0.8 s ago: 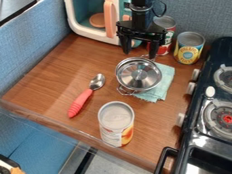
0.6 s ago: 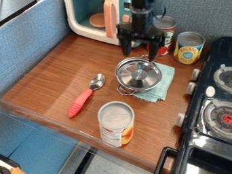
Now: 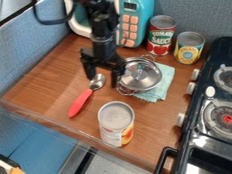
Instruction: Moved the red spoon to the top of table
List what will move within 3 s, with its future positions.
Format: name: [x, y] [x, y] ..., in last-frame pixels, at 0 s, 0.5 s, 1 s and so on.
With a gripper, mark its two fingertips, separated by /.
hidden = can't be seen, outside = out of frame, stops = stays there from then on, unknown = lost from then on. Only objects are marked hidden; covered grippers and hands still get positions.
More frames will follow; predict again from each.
red-handled spoon: [87, 96] [86, 93] [82, 81] [78, 69] [74, 57] [75, 59] [75, 59]
black robot gripper: [91, 80]/[114, 88] [74, 87]/[94, 96] [72, 78]/[88, 85] [70, 69]/[83, 74] [68, 60]/[77, 64] [69, 61]/[78, 65] [70, 62]/[79, 66]

